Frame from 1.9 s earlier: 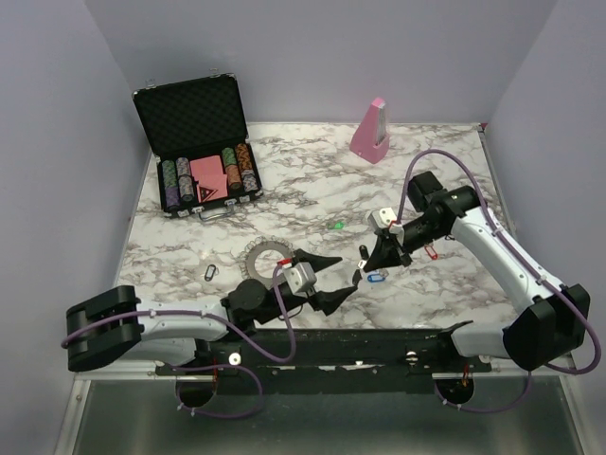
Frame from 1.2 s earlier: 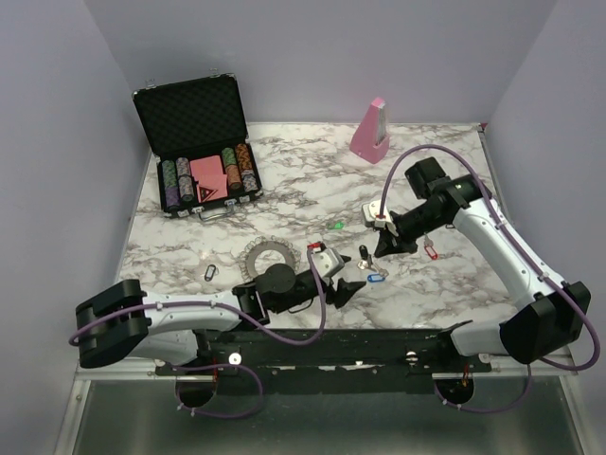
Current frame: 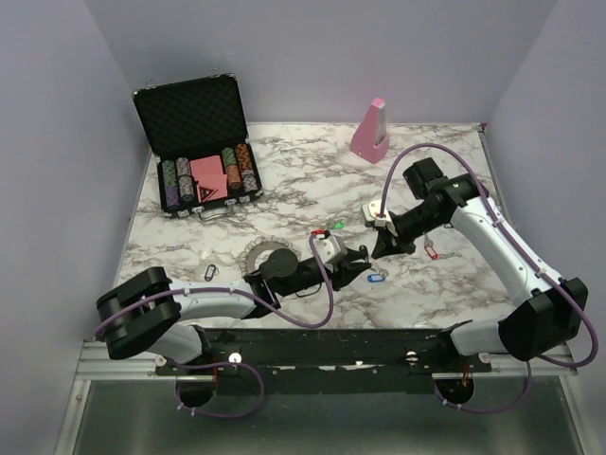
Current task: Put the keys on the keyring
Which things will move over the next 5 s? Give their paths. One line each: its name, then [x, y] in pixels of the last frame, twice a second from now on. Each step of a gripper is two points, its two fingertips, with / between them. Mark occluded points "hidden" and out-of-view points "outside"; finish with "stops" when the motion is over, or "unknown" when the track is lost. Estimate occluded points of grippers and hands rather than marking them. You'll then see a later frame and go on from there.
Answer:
key with black tag: [373, 263] [371, 263] [370, 264] [369, 264] [368, 265] [364, 266] [357, 266] [350, 265] [350, 265] [351, 266] [354, 275]
robot's left gripper: [368, 255]/[372, 264] [367, 255]/[372, 264] [359, 257]/[366, 271] [363, 249]/[368, 261] [368, 260]/[369, 264] [369, 262]/[369, 262] [354, 260]/[354, 260] [353, 256]/[353, 256] [353, 256]/[353, 256] [352, 255]/[353, 258] [327, 248]/[336, 268]
robot's right gripper: [373, 257]/[373, 257] [373, 258]/[373, 258] [372, 258]/[372, 258] [370, 260]/[370, 260] [370, 261]/[370, 261] [370, 262]/[370, 262] [367, 266]/[364, 258] [358, 263]/[355, 256] [355, 261]/[353, 257] [354, 258]/[354, 258] [357, 267]/[357, 267]

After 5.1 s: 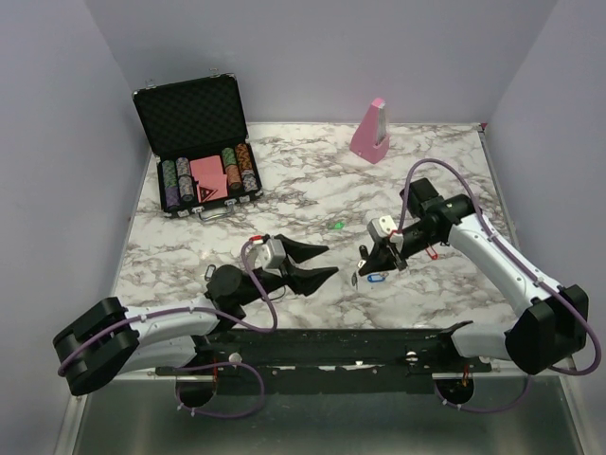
key with black tag: [355, 279] [357, 284] [358, 285] [357, 282] [359, 279] [375, 266] [416, 256] [407, 243] [400, 237] [397, 237] [394, 236]
robot's left gripper: [330, 248]/[338, 268] [340, 263]/[344, 276] [343, 268]/[346, 281] [355, 271]/[357, 280] [359, 273]/[360, 280] [321, 245]/[335, 267] [274, 238]/[300, 261] [271, 241]/[296, 263] stops
robot's right gripper: [359, 273]/[359, 273] [362, 280]/[362, 280] [363, 280]/[363, 280] [361, 276]/[361, 276] [361, 274]/[361, 274] [383, 259]/[383, 259] [422, 253]/[422, 253] [410, 232]/[410, 232] [398, 230]/[398, 230] [396, 230]/[396, 230] [392, 227]/[392, 227]

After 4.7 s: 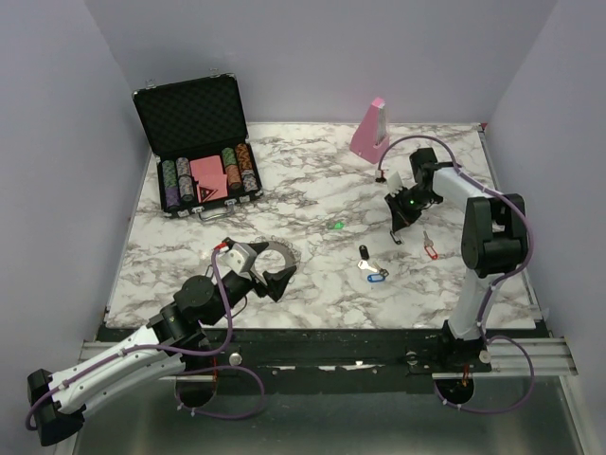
robot's left gripper: [270, 244]/[296, 266] [270, 244]/[296, 266] [270, 244]/[295, 266] [270, 244]/[295, 266] [269, 244]/[295, 265] [269, 244]/[294, 265] [268, 245]/[293, 265] [271, 253]/[295, 268] [271, 247]/[296, 250] [285, 242]/[306, 245] [282, 240]/[302, 247]
robot's right gripper: [394, 230]/[394, 230] [391, 225]/[391, 225] [390, 224]/[390, 224] [390, 224]/[390, 224] [388, 225]/[390, 224] [385, 221]/[389, 216] [376, 221]/[380, 216] [370, 238]/[371, 230] [370, 242]/[372, 229] stops

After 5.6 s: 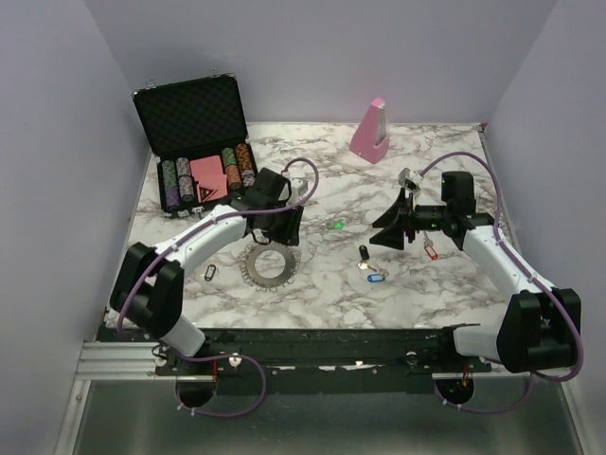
robot's left gripper: [289, 239]/[299, 242] [294, 238]/[300, 240] [294, 241]/[300, 243] [292, 236]/[296, 238] [279, 233]/[289, 239] [235, 237]/[262, 249] [223, 226]/[254, 236] [223, 226]/[253, 236] [223, 225]/[253, 235] [223, 225]/[253, 235] [238, 225]/[265, 240]
robot's right gripper: [371, 239]/[374, 224] [371, 239]/[374, 224] [371, 239]/[374, 224] [371, 239]/[374, 224] [361, 244]/[363, 231] [299, 253]/[300, 245] [291, 245]/[294, 238] [291, 248]/[294, 243] [288, 246]/[290, 243] [290, 246]/[290, 246] [294, 244]/[294, 244]

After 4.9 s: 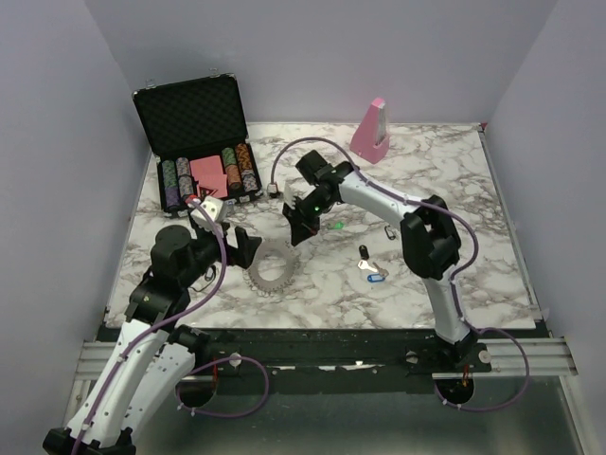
metal disc with keyrings: [272, 265] [337, 275] [349, 292] [347, 291] [338, 286] [332, 271] [318, 266] [314, 267] stops
robot's left gripper: [233, 224]/[262, 238] [281, 245]/[291, 279] [324, 265]/[327, 298] [324, 258]/[335, 290] [310, 261]/[326, 289] [289, 266]/[309, 282] [267, 267]/[291, 276] [260, 270]/[283, 277] [264, 268]/[289, 276] [270, 265]/[293, 274] [270, 264]/[293, 273]
robot's right gripper: [293, 245]/[293, 245] [327, 260]/[327, 260] [353, 275]/[353, 275] [352, 271]/[352, 271] [348, 268]/[348, 268] [337, 260]/[337, 260] [295, 250]/[295, 250] [291, 262]/[293, 256] [340, 255]/[345, 244] [339, 258]/[345, 253] [339, 257]/[343, 255]

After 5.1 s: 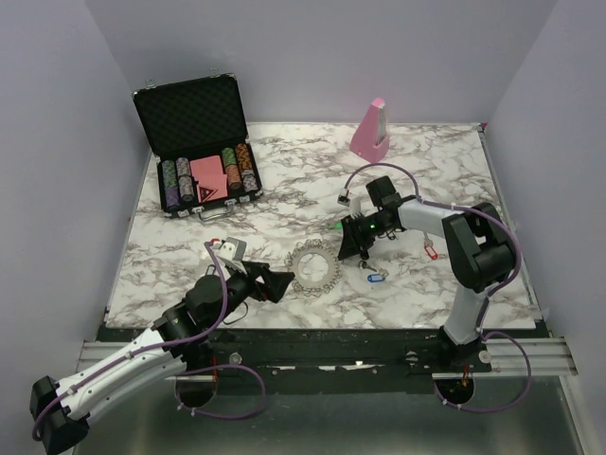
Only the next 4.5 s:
metal disc with keyrings: [313, 267] [313, 267] [313, 267] [318, 262] [336, 250] [334, 263] [343, 266] stops
robot's left gripper: [270, 264]/[293, 273] [270, 264]/[293, 273] [270, 264]/[293, 273] [272, 265]/[295, 276] [292, 252]/[308, 281] [307, 252]/[317, 279] [323, 256]/[327, 270] [336, 256]/[339, 264] [339, 251]/[342, 257] [340, 254]/[342, 259]
robot's right gripper: [339, 257]/[342, 255] [340, 257]/[342, 255] [341, 257]/[341, 257] [340, 252]/[340, 252] [344, 233]/[344, 233] [347, 243]/[347, 243] [343, 250]/[343, 250] stops

